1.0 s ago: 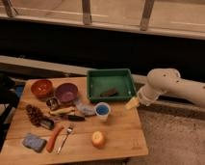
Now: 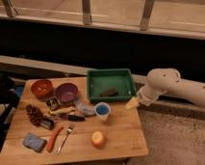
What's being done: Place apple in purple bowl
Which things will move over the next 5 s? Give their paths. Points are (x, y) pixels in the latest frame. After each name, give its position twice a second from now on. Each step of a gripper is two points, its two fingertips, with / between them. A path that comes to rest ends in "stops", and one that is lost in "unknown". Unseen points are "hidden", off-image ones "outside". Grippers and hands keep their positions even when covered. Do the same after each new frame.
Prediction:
robot's right gripper: (129, 108)/(147, 103) (129, 108)/(147, 103) (129, 108)/(147, 104) (124, 110)/(141, 103) (116, 121)/(133, 110) (111, 134)/(125, 119) (109, 136)/(123, 121) (102, 141)/(116, 126) (96, 142)/(110, 126) (91, 143)/(104, 127) (91, 145)/(104, 129)

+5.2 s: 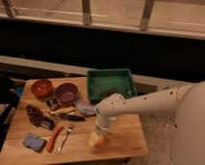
red-yellow apple: (98, 140) (99, 140) (100, 131) (93, 120) (89, 110) (89, 103) (85, 99) (68, 90) (61, 79) (61, 82) (62, 86)
robot's right gripper: (92, 145)/(104, 130) (96, 140)/(101, 134) (100, 130)/(101, 129) (91, 118)/(92, 117) (88, 105)/(89, 104) (89, 102)/(90, 101) (86, 98)/(86, 97) (69, 88)/(70, 87) (62, 78)/(63, 77) (60, 84)/(65, 75) (60, 90)/(68, 77)

